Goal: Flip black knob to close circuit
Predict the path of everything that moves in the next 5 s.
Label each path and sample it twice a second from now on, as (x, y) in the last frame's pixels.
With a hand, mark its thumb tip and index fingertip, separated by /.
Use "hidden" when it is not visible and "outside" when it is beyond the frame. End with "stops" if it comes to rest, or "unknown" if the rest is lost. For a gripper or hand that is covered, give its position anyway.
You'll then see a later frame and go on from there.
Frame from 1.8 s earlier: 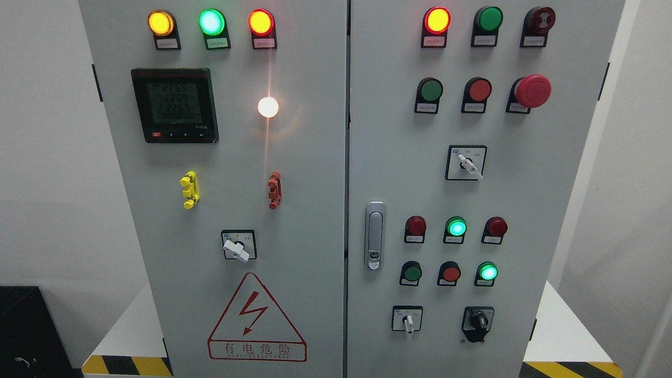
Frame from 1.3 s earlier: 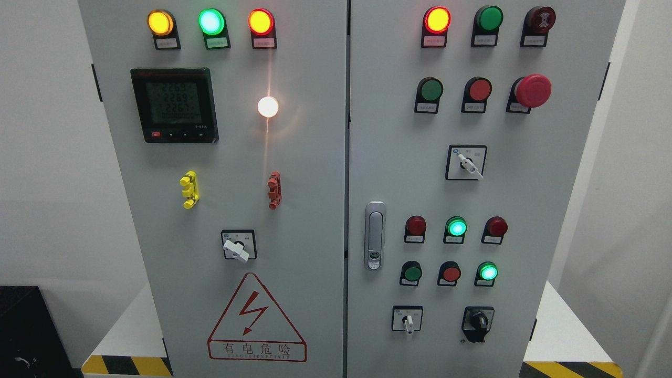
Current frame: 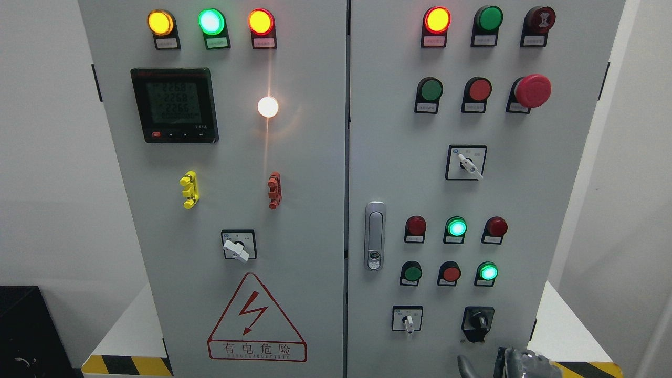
robot hand: (460, 357)/(498, 374) (463, 345)/(499, 368) (465, 338)/(501, 362) (466, 335)/(502, 359) (468, 334)/(504, 358) (470, 334)/(506, 358) (472, 334)/(509, 357) (475, 334)/(512, 357) (478, 335)/(515, 357) (482, 336)/(518, 357) (484, 337)/(520, 357)

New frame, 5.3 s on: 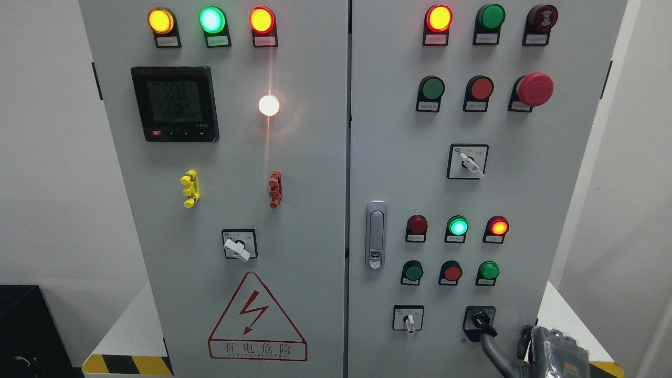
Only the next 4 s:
robot hand: (485, 337)/(521, 357) (485, 336)/(521, 356) (482, 335)/(518, 356) (474, 335)/(511, 356) (468, 347)/(502, 364) (461, 358)/(493, 373) (457, 365)/(488, 377) outside outside

